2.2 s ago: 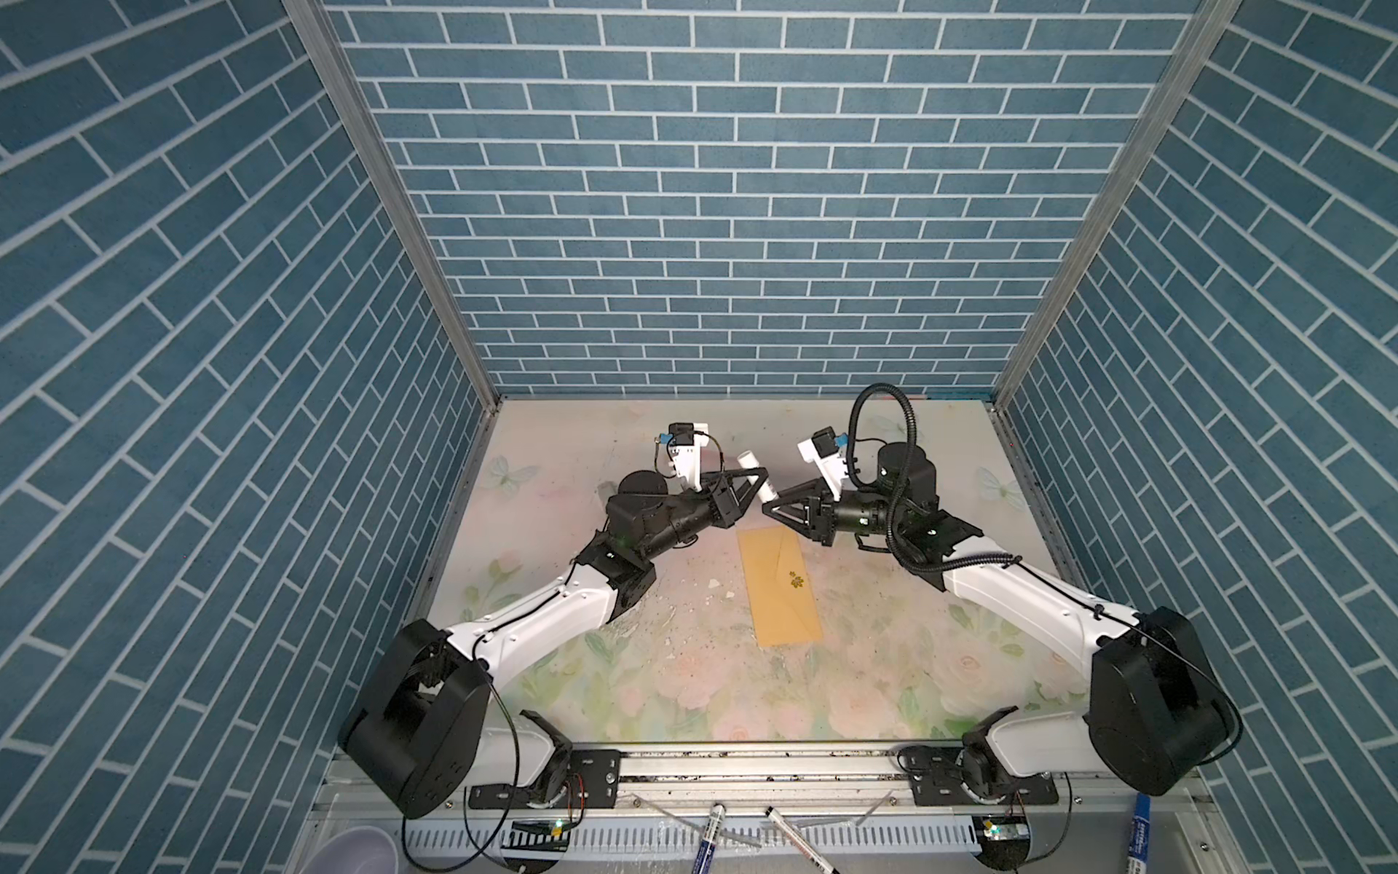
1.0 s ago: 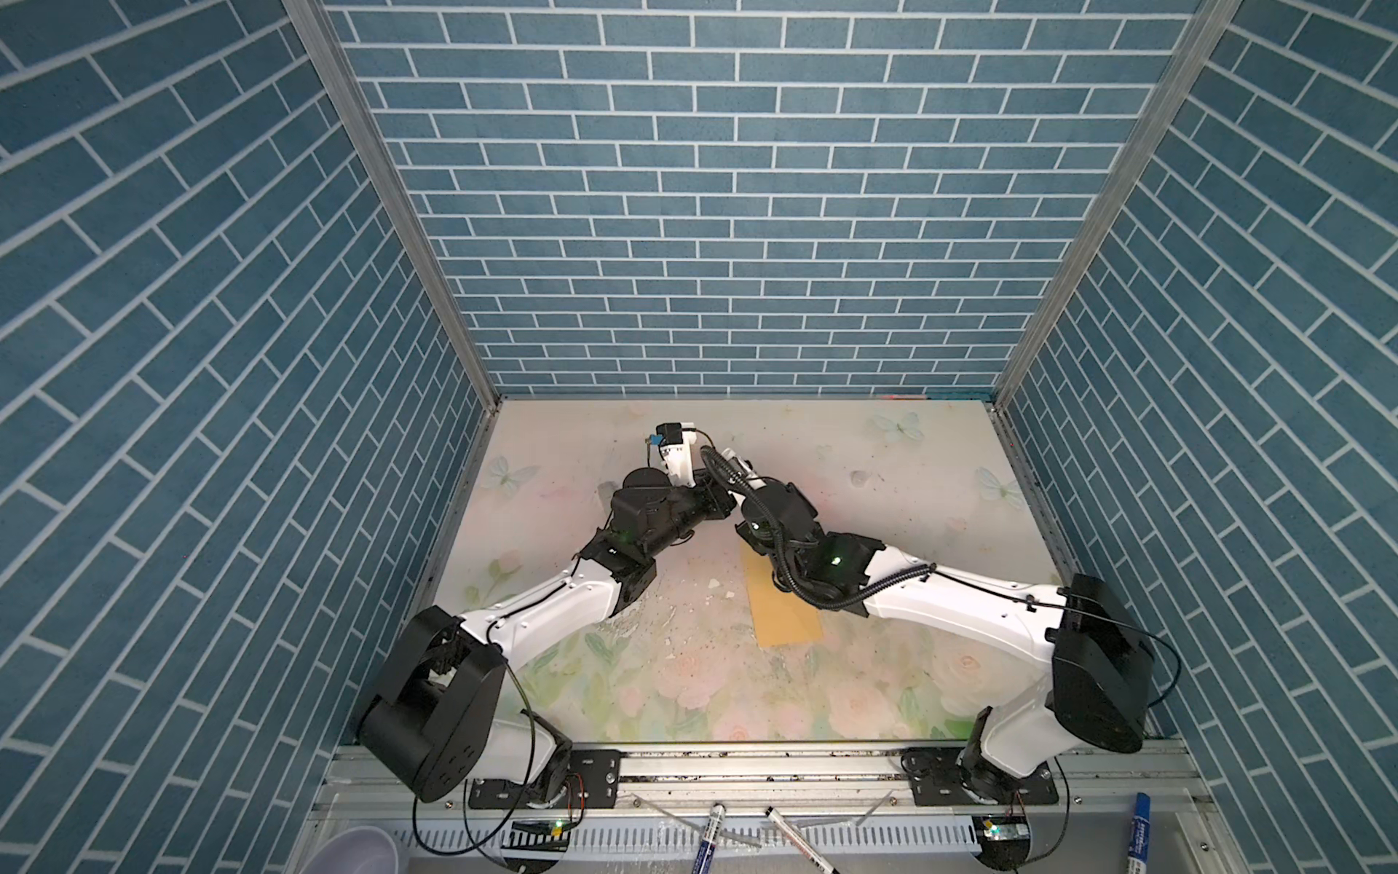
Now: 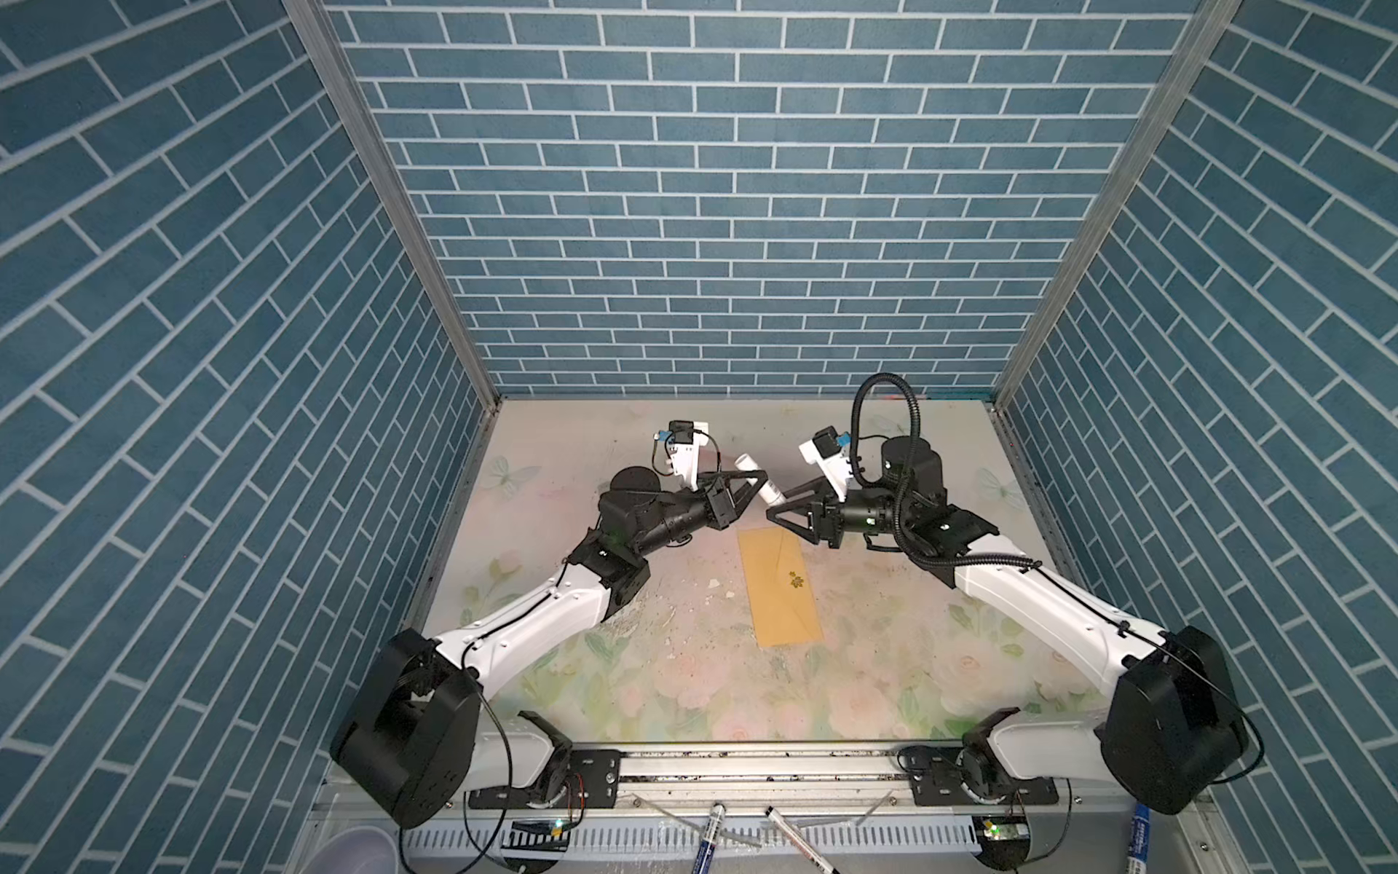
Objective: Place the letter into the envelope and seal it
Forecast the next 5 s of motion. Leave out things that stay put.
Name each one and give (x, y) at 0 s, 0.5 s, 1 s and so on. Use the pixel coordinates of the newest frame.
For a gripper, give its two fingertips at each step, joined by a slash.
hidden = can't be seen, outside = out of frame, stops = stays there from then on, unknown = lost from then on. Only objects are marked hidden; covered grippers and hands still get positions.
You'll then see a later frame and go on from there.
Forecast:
white glue stick: (760, 481) (762, 480) (758, 478) (746, 473) (735, 470) (744, 485) (734, 503) (735, 515) (740, 520) stops
robot's left gripper: (758, 475)/(765, 475) (762, 475)/(768, 475) (758, 473)/(765, 473) (748, 471)/(756, 470) (741, 468)/(749, 467) (742, 479)/(752, 483) (736, 506)/(745, 518) (743, 512)/(751, 524) (749, 523)/(757, 536) stops
robot's right gripper: (767, 514)/(773, 502) (769, 509)/(773, 503) (768, 502)/(774, 496) (756, 497)/(767, 488) (752, 489)/(764, 481) (766, 508)/(793, 484) (769, 531)/(793, 502) (762, 539)/(786, 507) (751, 532)/(772, 501) stops

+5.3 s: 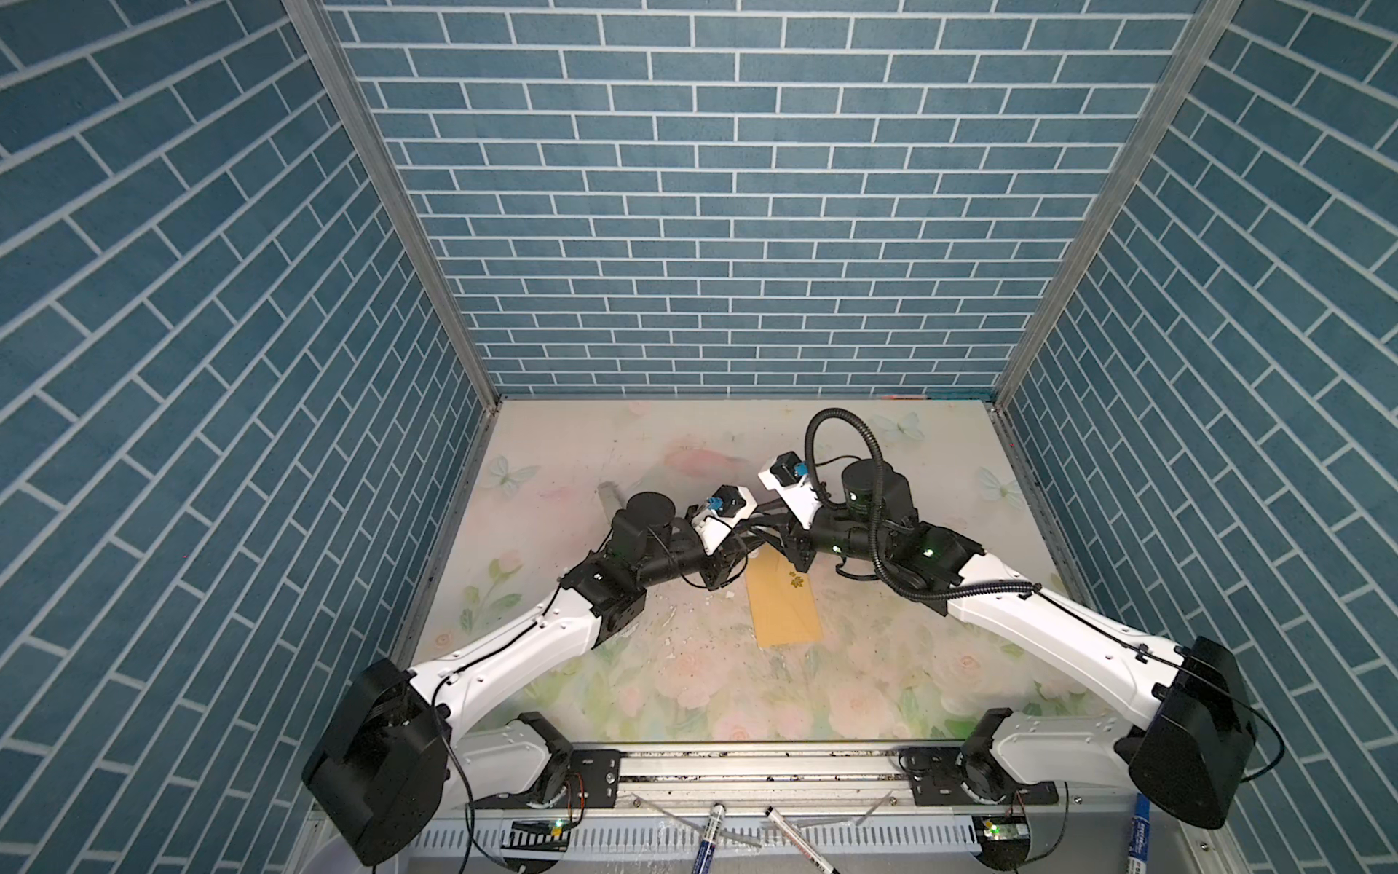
robot's right gripper: (745, 523)/(751, 513) (747, 518)/(754, 509) (750, 509)/(757, 500) (750, 509)/(757, 500) (803, 492)/(836, 471) (853, 477)/(898, 470) (848, 464)/(881, 458) (851, 477)/(875, 472) stops

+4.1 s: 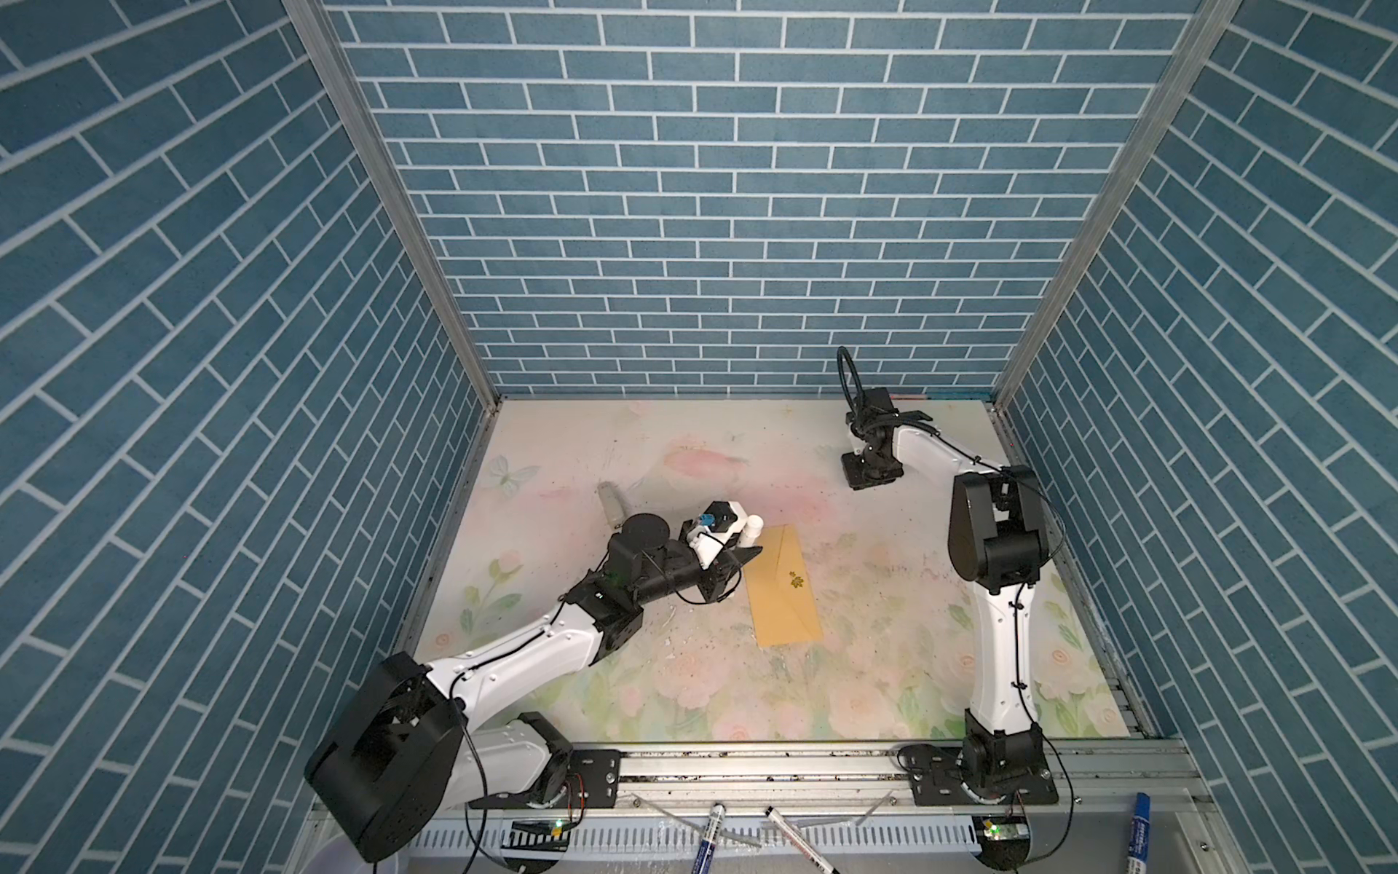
robot's left gripper: (754, 537)/(761, 549) (754, 536)/(762, 548) (754, 538)/(762, 550) (755, 537)/(762, 549) (754, 541)/(762, 553) (758, 546)/(765, 559) (759, 556)/(765, 569) stops
robot's right gripper: (853, 483)/(869, 479) (853, 479)/(868, 476) (854, 475)/(865, 473) (853, 475)/(864, 472) (858, 442)/(869, 440) (822, 465)/(831, 460) (792, 500)/(799, 495) (777, 519)/(784, 513) (768, 532)/(775, 527) (764, 538)/(770, 532) (760, 543)/(766, 536)

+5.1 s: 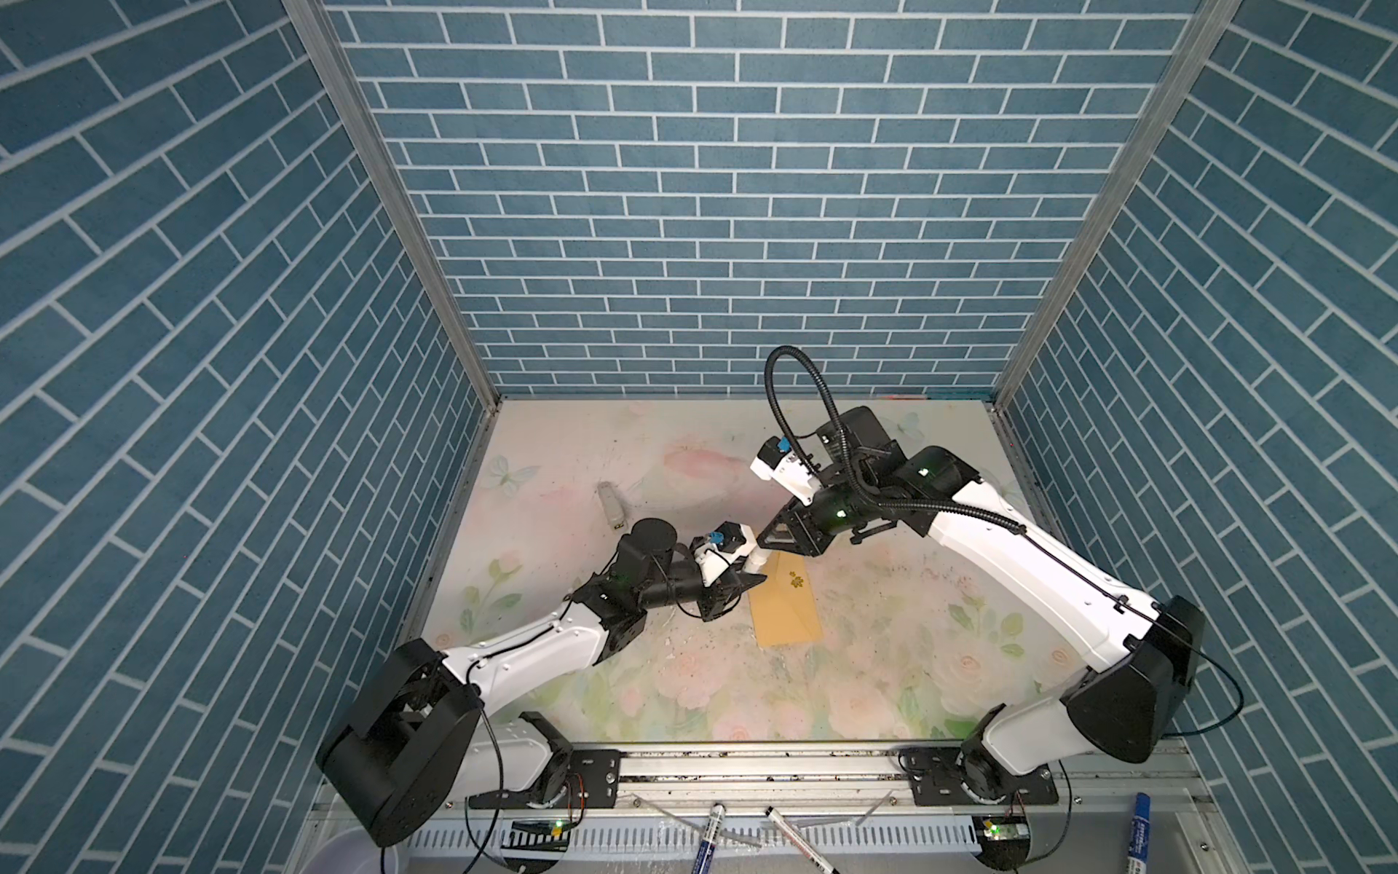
white glue stick: (754, 562) (752, 566) (750, 569) (744, 578) (738, 580) (735, 574) (735, 553) (736, 529) (741, 517) (748, 512) (750, 510)
robot's left gripper: (760, 564)/(766, 577) (761, 565)/(766, 578) (759, 568)/(764, 581) (752, 578)/(758, 590) (744, 582)/(750, 593) (739, 573)/(747, 584) (743, 543)/(752, 554) (741, 531)/(750, 542) (760, 518)/(768, 526) stops
robot's right gripper: (759, 544)/(766, 536) (758, 548)/(765, 539) (755, 555)/(762, 546) (748, 569)/(755, 559) (739, 571)/(746, 563) (737, 562)/(745, 554) (736, 534)/(751, 519) (762, 521)/(799, 477) (757, 542)/(790, 502) (748, 518)/(773, 492) (742, 511)/(750, 501)

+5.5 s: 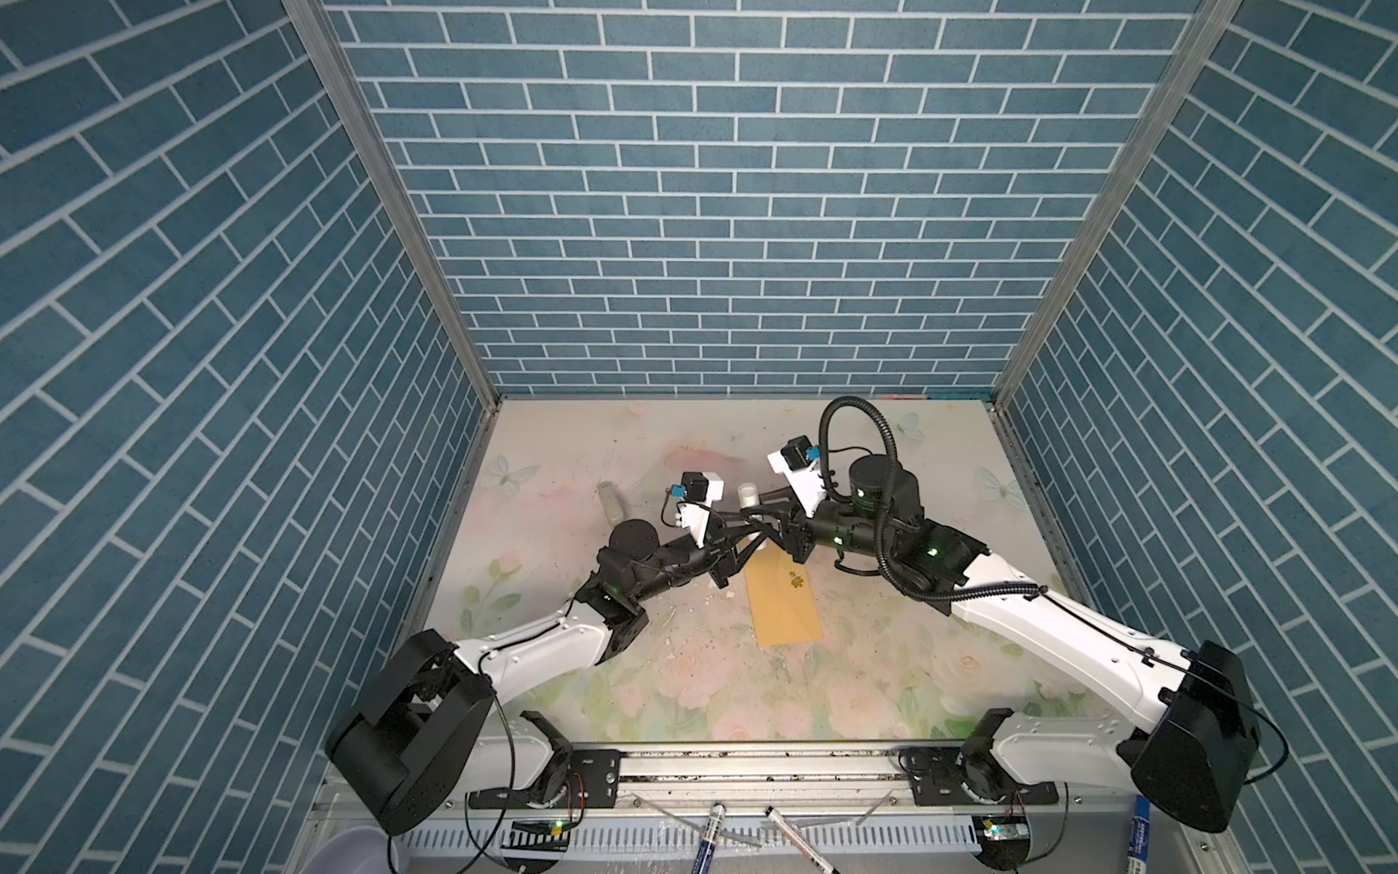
white glue stick: (751, 509) (830, 485) (872, 487) stops
robot's left gripper: (763, 519)/(771, 527) (719, 506)/(750, 533) (695, 507)/(740, 541) (695, 508)/(740, 542) (694, 509)/(740, 543) (694, 509)/(740, 543) (694, 509)/(740, 542) (684, 508)/(732, 538) (586, 504)/(644, 510) (534, 524)/(593, 521) (535, 526)/(591, 523)
robot's right gripper: (745, 509)/(753, 500) (835, 454)/(847, 452) (864, 475)/(875, 475) (868, 491)/(879, 491) (865, 491)/(876, 492) (865, 492)/(875, 492) (859, 492)/(878, 493) (852, 490)/(883, 492) (865, 433)/(914, 435) (919, 502)/(976, 509) (925, 519)/(981, 524)

